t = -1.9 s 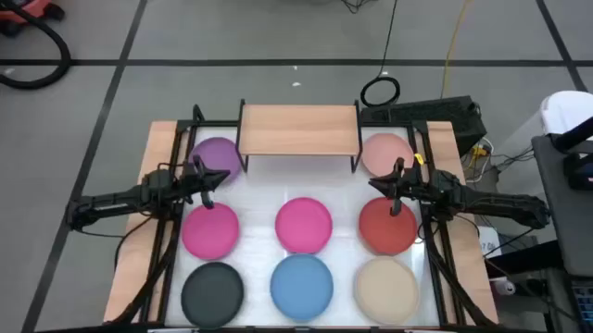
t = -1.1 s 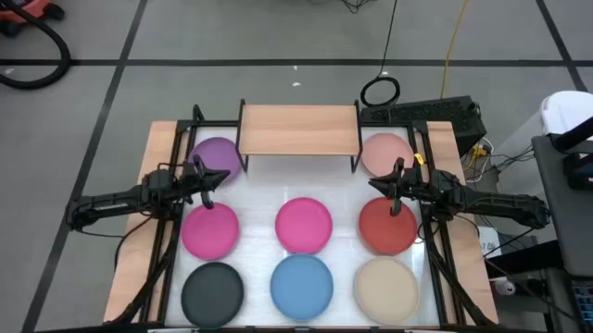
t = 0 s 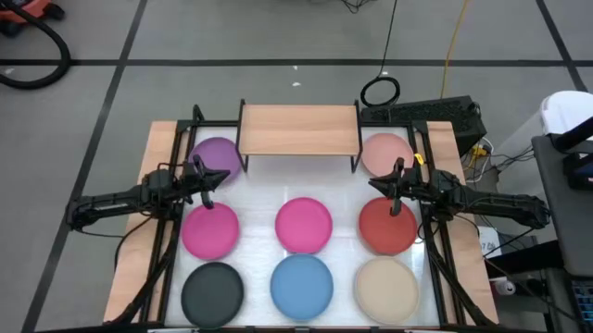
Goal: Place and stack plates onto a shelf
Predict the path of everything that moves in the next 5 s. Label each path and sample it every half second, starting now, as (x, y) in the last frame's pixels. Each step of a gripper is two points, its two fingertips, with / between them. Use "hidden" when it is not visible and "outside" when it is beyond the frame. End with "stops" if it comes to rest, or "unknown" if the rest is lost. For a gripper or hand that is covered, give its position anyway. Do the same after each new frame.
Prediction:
robot's right gripper: (368, 183)/(368, 181) (368, 183)/(368, 181) (368, 183)/(368, 181) (368, 183)/(368, 181) (368, 183)/(368, 181) (368, 182)/(369, 180) (369, 182)/(369, 180) (367, 181)/(367, 179) (368, 168)/(369, 167) (376, 165)/(378, 162) (376, 172)/(381, 165)

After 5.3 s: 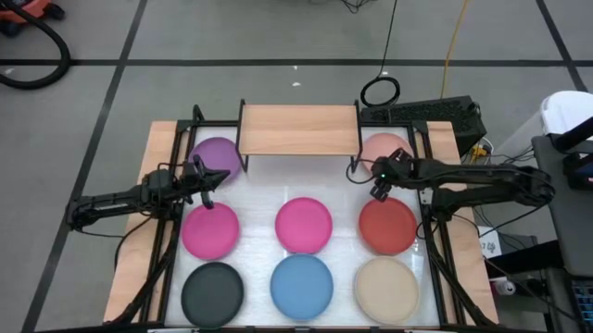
light pink plate: (387, 155) (387, 155) (389, 154) (387, 129) (356, 107) (334, 113) (331, 126) stops
robot's left gripper: (231, 172)/(231, 173) (231, 172)/(231, 173) (231, 172)/(231, 173) (231, 172)/(231, 173) (231, 172)/(231, 173) (231, 172)/(231, 173) (231, 172)/(231, 173) (231, 172)/(231, 173) (231, 172)/(231, 173) (230, 171)/(230, 172) (221, 162)/(221, 163)
robot's right gripper: (377, 176)/(383, 169) (377, 177)/(382, 170) (381, 174)/(381, 173) (377, 151)/(377, 151) (349, 117)/(349, 117) (324, 142)/(324, 142) (321, 150)/(322, 148) (315, 154)/(317, 149) (336, 188)/(336, 181) (339, 206)/(339, 200) (343, 202)/(343, 196)

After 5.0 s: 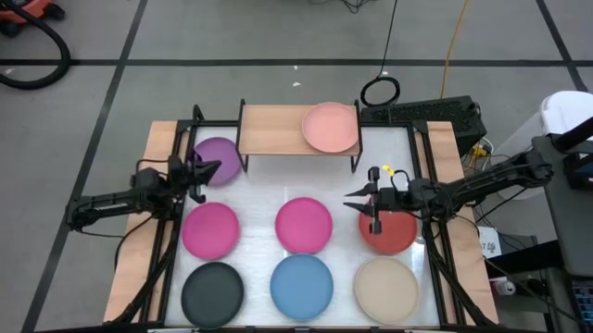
purple plate: (215, 161) (215, 160) (214, 159) (214, 158) (214, 157) (212, 138) (208, 93) (300, 97) (334, 120) (326, 122) (325, 123)
robot's left gripper: (221, 162)/(221, 163) (232, 175)/(232, 176) (227, 179)/(232, 186) (226, 171)/(232, 181) (217, 172)/(224, 181) (223, 168)/(223, 168) (230, 115)/(230, 116) (310, 132)/(310, 133) (323, 146)/(323, 147) (316, 144)/(316, 145) (317, 138)/(317, 143)
robot's right gripper: (343, 202)/(343, 196) (342, 197)/(343, 191) (342, 198)/(343, 192) (342, 196)/(343, 190) (342, 196)/(343, 190) (342, 195)/(343, 190) (342, 195)/(343, 189) (362, 181)/(363, 176) (377, 182)/(378, 177) stops

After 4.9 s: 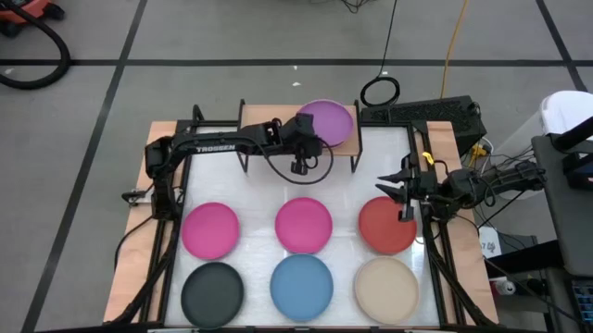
magenta plate: (304, 225) (304, 225) (304, 225) (304, 225) (304, 225) (304, 225) (304, 225) (304, 225) (305, 209) (311, 175) (319, 137)
robot's left gripper: (318, 140)/(317, 145) (316, 134)/(316, 140) (301, 123)/(305, 138) (275, 158)/(280, 171) (272, 160)/(277, 173) (273, 162)/(277, 175) (273, 162)/(277, 175) (273, 162)/(277, 175) (273, 162)/(277, 175) (271, 156)/(276, 170) (271, 156)/(276, 169)
robot's right gripper: (376, 185)/(376, 179) (371, 187)/(371, 181) (367, 189)/(367, 183) (359, 189)/(360, 184) (355, 178)/(357, 172) (340, 205)/(339, 199) (335, 231)/(332, 226) (331, 233)/(327, 228) (325, 226)/(325, 226) (320, 187)/(320, 187) (325, 142)/(325, 142)

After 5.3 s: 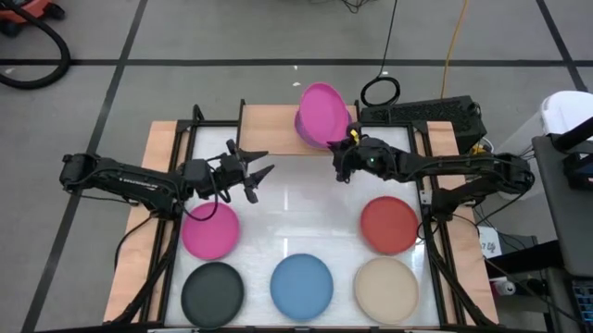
blue plate: (302, 287) (302, 287) (302, 287) (302, 287) (302, 287) (302, 287) (303, 282) (305, 270) (307, 259) (315, 202) (323, 129)
robot's left gripper: (269, 153)/(275, 166) (269, 153)/(275, 166) (269, 153)/(275, 166) (272, 159)/(276, 173) (268, 174)/(271, 187) (280, 223)/(280, 234) (291, 245)/(291, 256) (290, 250)/(291, 261) (291, 254)/(291, 254) (309, 173)/(309, 173) (303, 90)/(304, 90)
robot's right gripper: (327, 142)/(327, 142) (326, 145)/(327, 140) (326, 148)/(328, 140) (336, 162)/(338, 153) (349, 177)/(351, 167) (345, 191)/(346, 182) (348, 192)/(349, 182) (349, 198)/(350, 188) (350, 201)/(351, 191) (365, 200)/(365, 189) (366, 192)/(367, 181)

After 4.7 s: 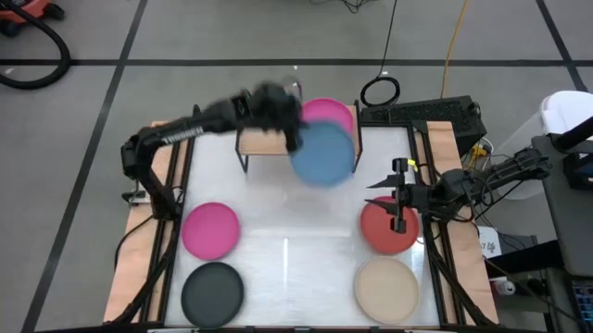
blue plate: (322, 153) (323, 113) (322, 115) (323, 117) stops
red plate: (389, 225) (389, 225) (389, 225) (389, 225) (389, 225) (389, 225) (389, 225) (389, 225) (389, 224) (391, 222) (376, 209)
robot's left gripper: (307, 123)/(307, 123) (304, 91)/(305, 91) (302, 89)/(304, 92) (301, 79)/(306, 87) (271, 133)/(272, 142) (258, 159)/(259, 167) (258, 154)/(259, 162) (259, 165)/(260, 173) stops
robot's right gripper: (365, 200)/(366, 189) (366, 189)/(368, 178) (366, 187)/(368, 176) (364, 189)/(366, 178) (362, 184)/(364, 174) (360, 158)/(366, 150) (341, 187)/(342, 178) (362, 224)/(365, 217) (361, 230)/(364, 224) (360, 231)/(363, 225) (362, 230)/(362, 229)

